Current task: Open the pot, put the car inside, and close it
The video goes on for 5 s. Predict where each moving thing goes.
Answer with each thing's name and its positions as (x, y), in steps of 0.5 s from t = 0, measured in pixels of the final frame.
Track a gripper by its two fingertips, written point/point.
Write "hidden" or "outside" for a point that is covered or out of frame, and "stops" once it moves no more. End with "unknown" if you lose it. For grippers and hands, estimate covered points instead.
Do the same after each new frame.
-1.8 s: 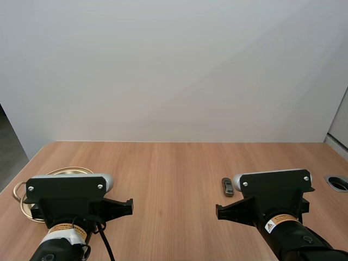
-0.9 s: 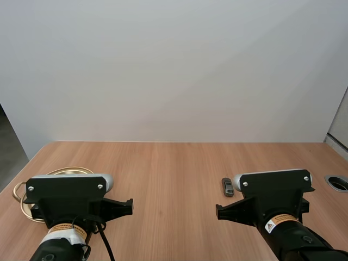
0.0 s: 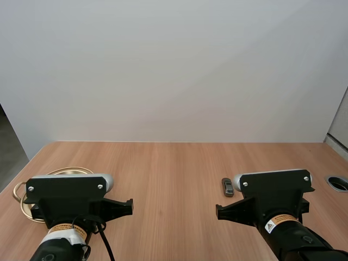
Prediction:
robot's left gripper: (99, 185)/(99, 185) (96, 170)/(96, 170) (58, 152)/(58, 152) (0, 120)/(0, 120) (20, 100)/(20, 100) (61, 139)/(61, 140) (42, 143)/(70, 158) (40, 170)/(68, 182) (48, 181)/(73, 188) (52, 178)/(76, 184) (53, 185)/(77, 190)
robot's right gripper: (247, 191)/(247, 191) (249, 192)/(249, 192) (271, 164)/(271, 164) (284, 156)/(284, 156) (283, 157)/(283, 157) (274, 157)/(274, 157) (275, 159)/(275, 159) (275, 159)/(275, 159) (276, 159)/(276, 159) stops

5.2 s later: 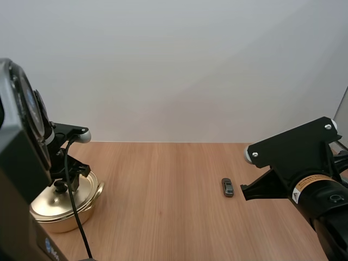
gold pot lid with black knob: (59, 194) (61, 192) (72, 120) (92, 43) (99, 7) (99, 8) stops
robot's left gripper: (53, 184)/(77, 189) (59, 183)/(69, 185) (62, 109)/(74, 111) (82, 21)/(100, 22) outside outside outside stops
robot's right gripper: (278, 161)/(278, 161) (279, 161)/(279, 161) (263, 141)/(263, 141) (234, 138)/(259, 132) (222, 160)/(248, 155) (220, 171)/(244, 165) (218, 171)/(241, 165) (217, 180)/(240, 175) (222, 184)/(237, 180) (222, 186)/(237, 182) (225, 192)/(235, 188)

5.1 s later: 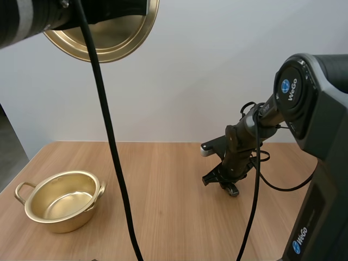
gold pot lid with black knob: (98, 10) (94, 4) hidden hidden (8, 0) (8, 0) (13, 0) (14, 0) (13, 15) (26, 72) (43, 131)
dark gray toy car: (230, 187) (212, 151) hidden hidden (66, 192) (71, 200) (73, 203) (75, 205) stops
robot's left gripper: outside outside outside outside outside outside outside outside outside outside/(14, 59) (39, 136)/(54, 137)
robot's right gripper: (225, 192)/(235, 188) (203, 151)/(212, 144) (138, 147)/(147, 138) (67, 173)/(75, 160) (61, 184)/(69, 171) (59, 196)/(65, 184) (63, 200)/(69, 187) (61, 202)/(70, 185) (64, 166)/(65, 166) (124, 116)/(124, 116) (183, 62)/(183, 62)

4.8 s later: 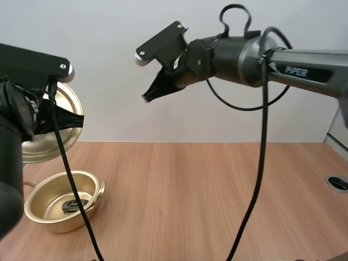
gold pot lid with black knob: (39, 120) (48, 149) (58, 178) (64, 197) stops
robot's left gripper: (24, 114)/(42, 116) (49, 151)/(63, 153) (60, 180)/(72, 181) (61, 189)/(72, 191) (65, 186)/(87, 188) (60, 149)/(85, 151) (62, 84)/(94, 86) (64, 25)/(111, 26) (60, 42)/(111, 48) (82, 97)/(83, 97) (93, 126)/(93, 126)
robot's right gripper: (164, 83)/(164, 83) (192, 46)/(192, 46) (206, 32)/(206, 32) (207, 35)/(207, 35) (208, 35)/(208, 35) (209, 38)/(209, 38) (204, 49)/(204, 49) (214, 44)/(214, 44) (271, 62)/(271, 62) (281, 82)/(281, 82) (289, 94)/(289, 94)

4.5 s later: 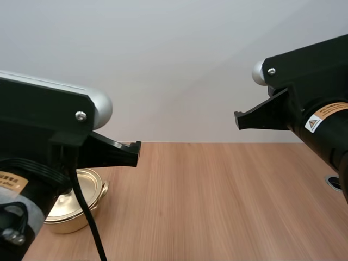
robot's left gripper: (82, 97)/(83, 97) (93, 126)/(93, 126) (93, 137)/(93, 137) (101, 163)/(101, 163) (101, 186)/(101, 186) stops
robot's right gripper: (281, 82)/(281, 82) (289, 94)/(289, 94) (270, 145)/(270, 145) (257, 181)/(257, 181) (255, 192)/(255, 192) (254, 195)/(254, 195) stops

